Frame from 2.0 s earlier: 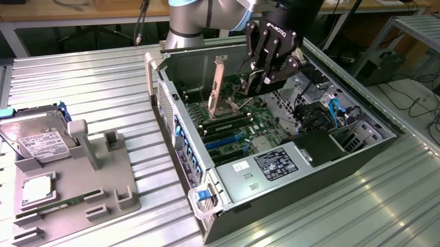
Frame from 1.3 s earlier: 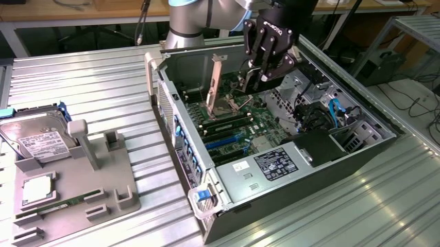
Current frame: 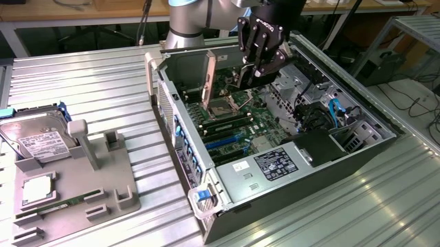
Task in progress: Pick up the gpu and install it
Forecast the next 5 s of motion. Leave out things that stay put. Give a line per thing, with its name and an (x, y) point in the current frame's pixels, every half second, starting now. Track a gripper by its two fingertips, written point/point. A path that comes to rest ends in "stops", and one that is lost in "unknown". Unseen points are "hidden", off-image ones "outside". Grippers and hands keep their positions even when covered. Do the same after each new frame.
green graphics card with black cooler: (241, 78) (239, 77) (239, 79) (239, 89) (233, 105) (230, 117) (227, 120) (225, 122) (224, 125) (222, 127) (222, 129)
gripper: (247, 78)/(252, 83) (245, 77)/(250, 83) (245, 78)/(250, 84) (244, 90)/(249, 96) (238, 108)/(242, 113) (234, 119)/(237, 125) (232, 122)/(235, 128) (231, 123)/(234, 129) (229, 126)/(233, 132) (228, 128)/(232, 134) (227, 129)/(230, 135)

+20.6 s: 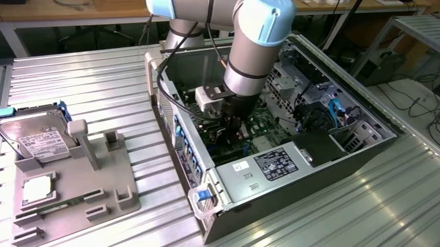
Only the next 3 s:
gripper: (222, 136)/(227, 145) (222, 133)/(228, 143) (224, 128)/(230, 138) (226, 122)/(232, 132) (226, 120)/(232, 131) (227, 122)/(231, 129) (229, 125)/(229, 126)

